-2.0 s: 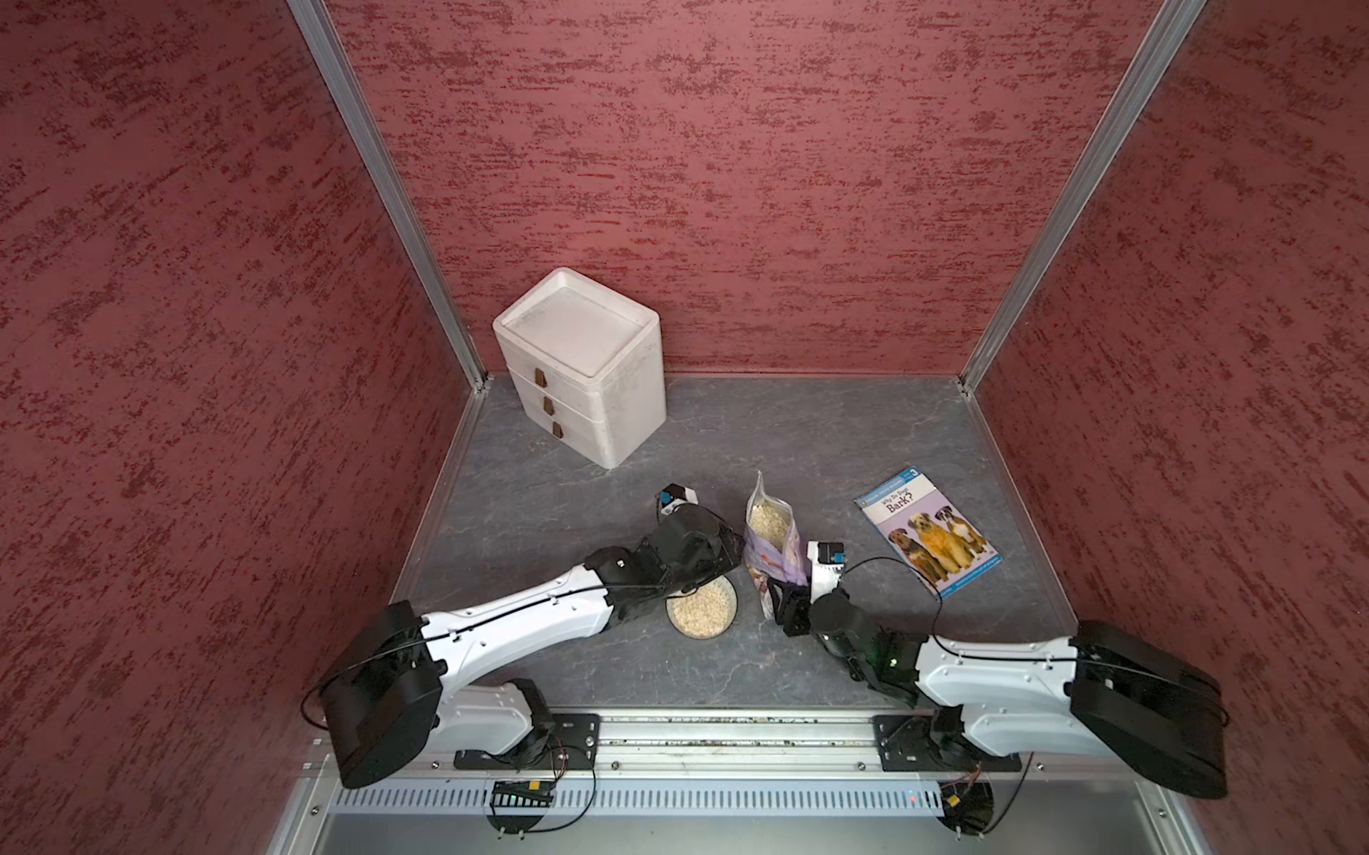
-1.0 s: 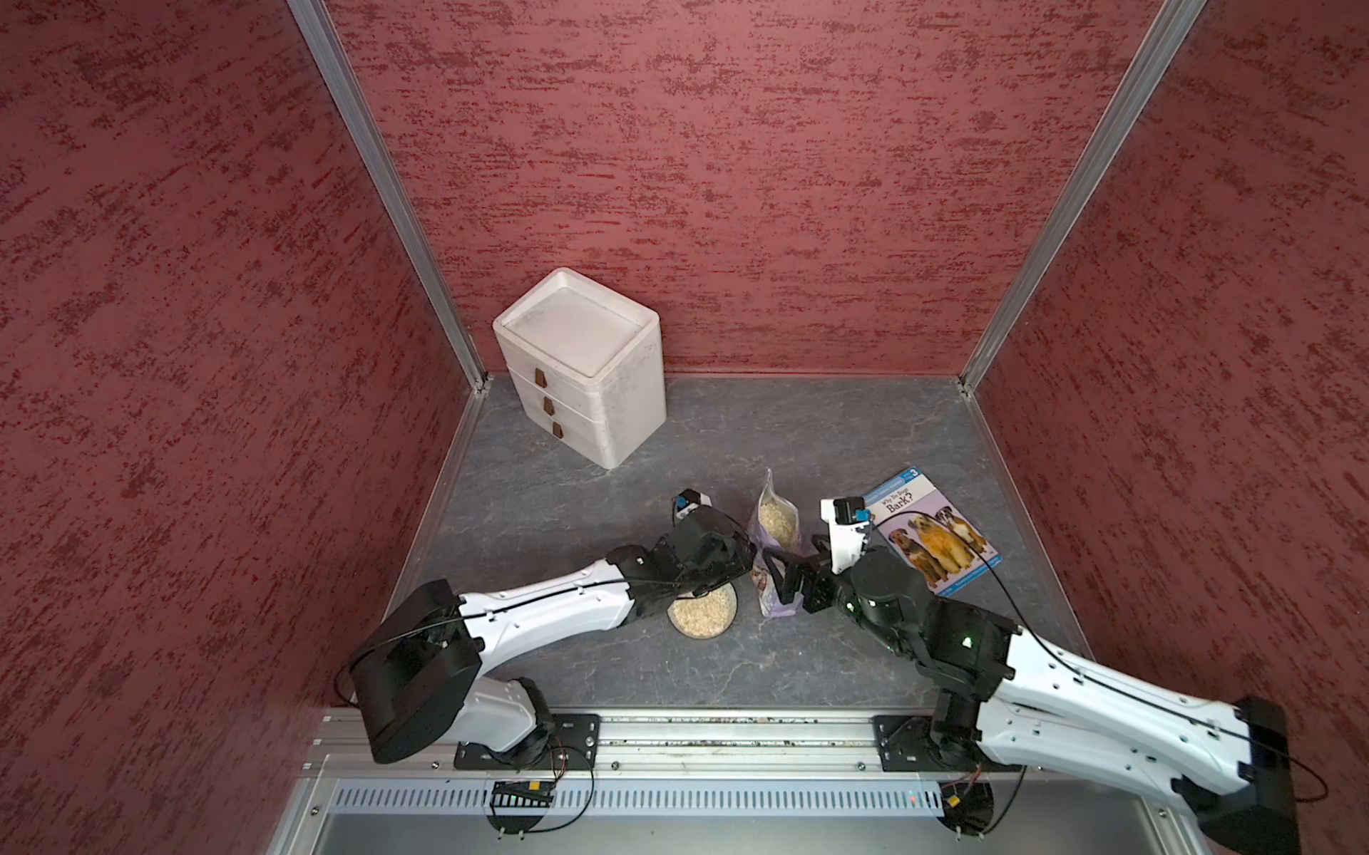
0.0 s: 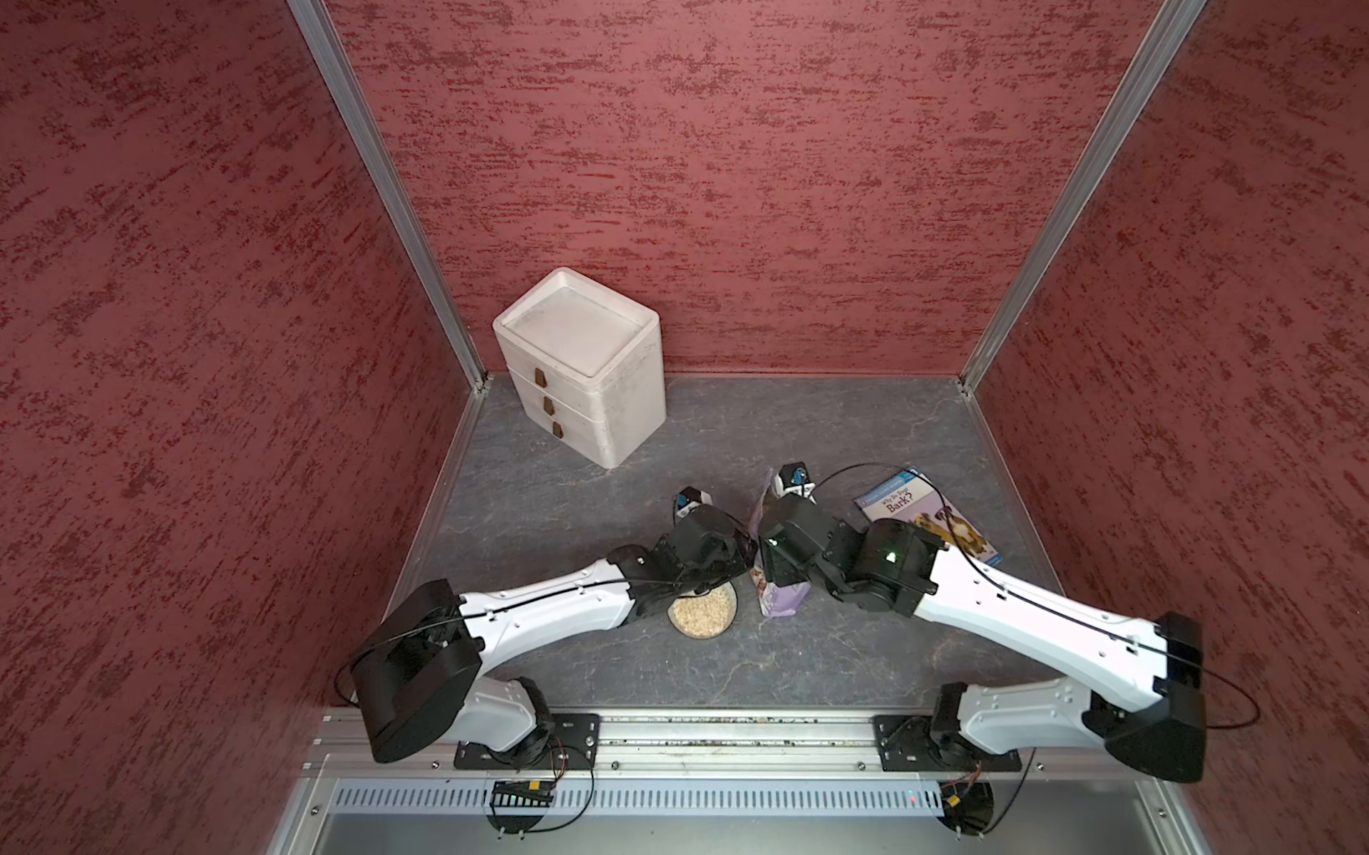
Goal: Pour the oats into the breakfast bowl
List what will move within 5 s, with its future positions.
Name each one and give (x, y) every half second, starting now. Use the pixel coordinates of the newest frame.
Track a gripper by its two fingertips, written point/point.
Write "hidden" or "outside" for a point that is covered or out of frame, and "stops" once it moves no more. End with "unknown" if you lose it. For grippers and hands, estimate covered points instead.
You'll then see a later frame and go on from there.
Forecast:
robot's right gripper: (763, 543)/(804, 533) (785, 539)/(788, 538) (782, 550)/(811, 544) (772, 541)/(793, 535) (784, 538)/(801, 533) (786, 522)/(788, 522) (776, 513)/(798, 508) (781, 507)/(783, 507) (771, 500)/(791, 496) (769, 492)/(790, 487) (779, 517)/(806, 512)

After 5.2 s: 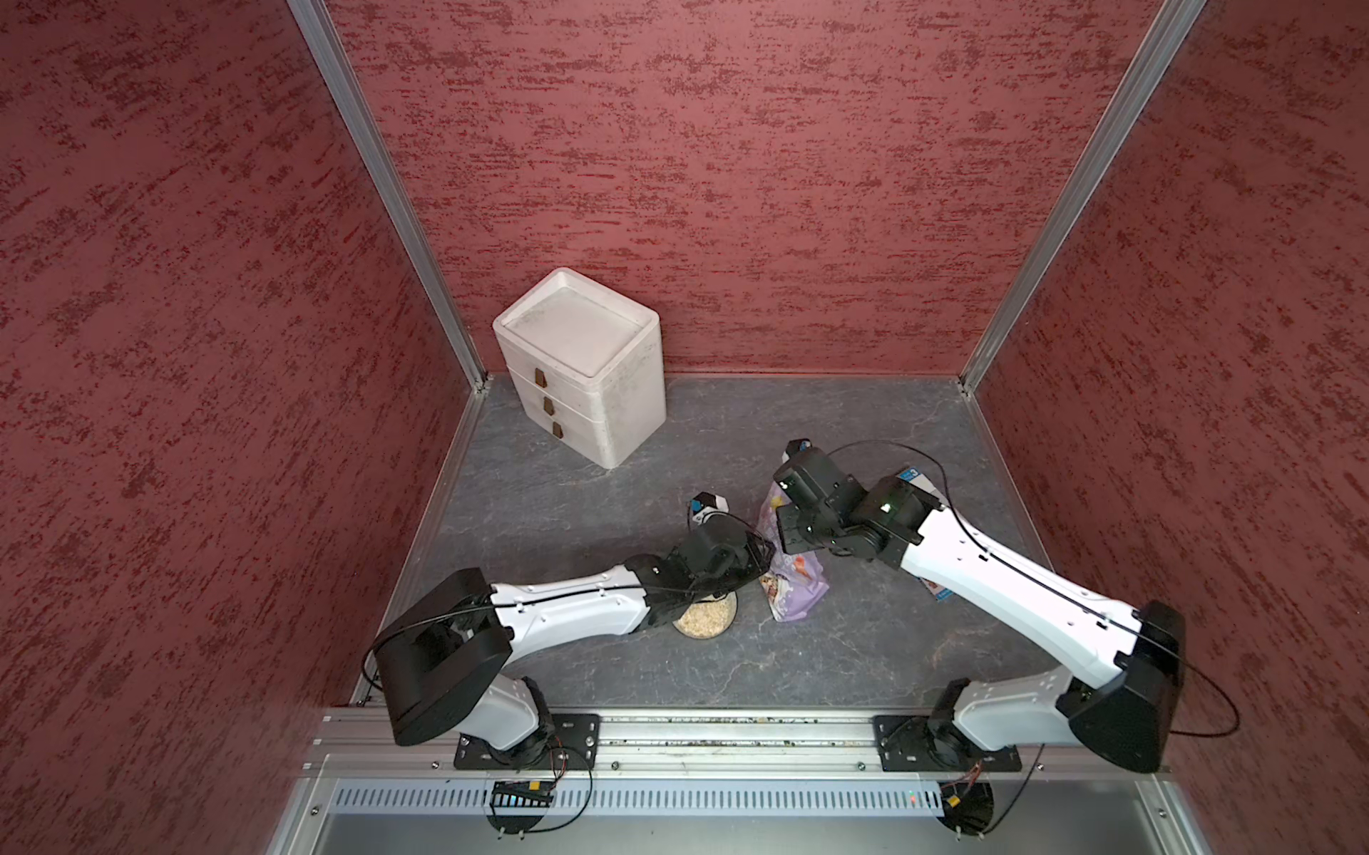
robot's left gripper: (759, 557)/(774, 548) (759, 557)/(774, 548) (762, 553)/(777, 545) (763, 553)/(777, 545) (764, 555)/(778, 546) (764, 554)/(778, 546) (763, 551)/(778, 541) (729, 535)/(759, 520) (634, 483)/(686, 468) (524, 478)/(578, 458) (513, 502)/(566, 487)
robot's right gripper: (793, 521)/(794, 520) (790, 532)/(812, 526) (800, 542)/(803, 541) (810, 559)/(815, 558) (800, 553)/(833, 546) (774, 505)/(803, 499) (788, 497)/(791, 496) (773, 472)/(821, 465) (824, 469)/(886, 465) (915, 430)/(975, 448) (892, 477)/(947, 488)

